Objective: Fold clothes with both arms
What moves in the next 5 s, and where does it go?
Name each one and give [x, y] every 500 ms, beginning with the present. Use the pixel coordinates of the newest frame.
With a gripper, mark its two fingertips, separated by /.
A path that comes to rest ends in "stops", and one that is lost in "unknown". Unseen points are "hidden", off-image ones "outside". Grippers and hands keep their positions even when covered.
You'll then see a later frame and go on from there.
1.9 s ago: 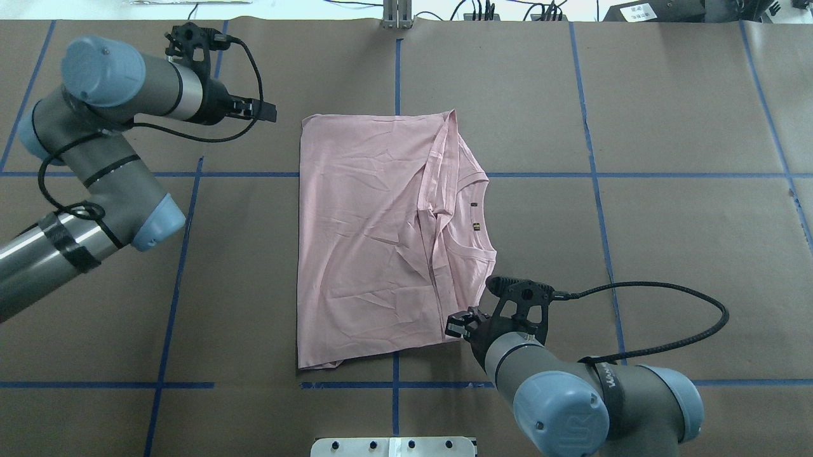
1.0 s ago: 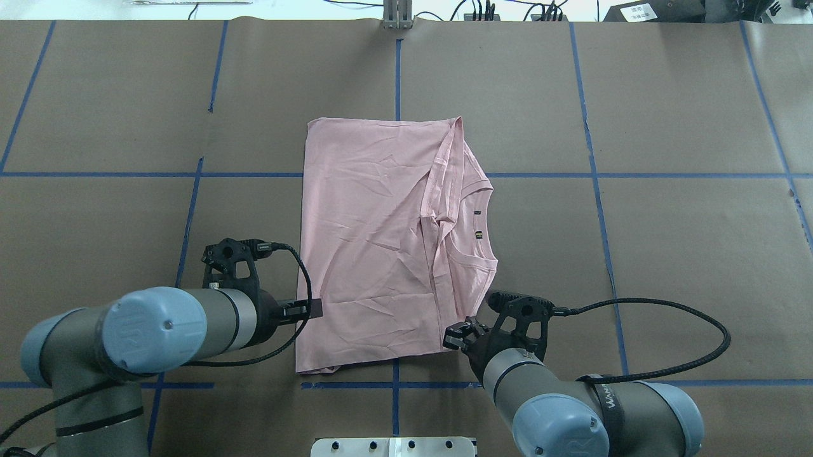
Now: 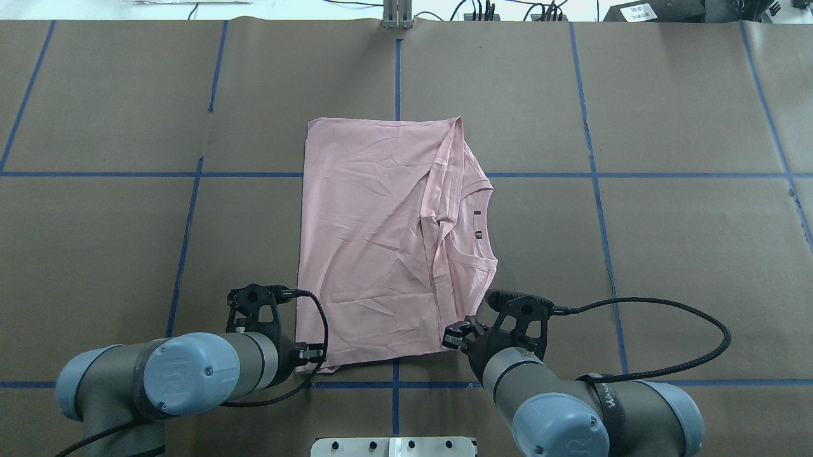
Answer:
pink shirt: [387, 241] [387, 241] [387, 241] [387, 241] [389, 245] [390, 266] [389, 280] [389, 267] [389, 258] [390, 248] [390, 242]
robot's left gripper: [291, 351]/[320, 349] [296, 363]/[320, 362] [295, 367]/[319, 366] [301, 367]/[312, 366] [308, 366]/[309, 366] [308, 384]/[308, 384] [302, 380]/[303, 380] [300, 275]/[301, 275] [287, 182]/[297, 183] [241, 124]/[282, 133] [236, 120]/[282, 131]
robot's right gripper: [467, 321]/[468, 321] [467, 321]/[468, 321] [467, 321]/[467, 321] [467, 321]/[468, 321] [468, 321]/[468, 321] [475, 326]/[475, 326] [476, 330]/[477, 330] [470, 266]/[470, 266] [459, 179]/[461, 180] [453, 114]/[489, 119] [473, 104]/[518, 107]

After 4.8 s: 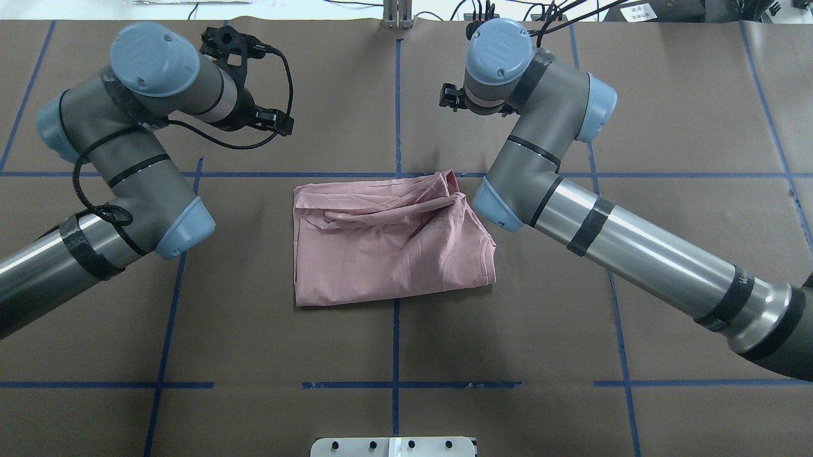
robot's left gripper: [239, 119]/[285, 130] [221, 121]/[268, 133] [108, 76]/[158, 104] outside outside outside outside outside outside outside outside
robot's right gripper: [460, 106]/[505, 110] [506, 99]/[553, 99] [639, 86]/[689, 75] outside outside outside outside outside outside stops

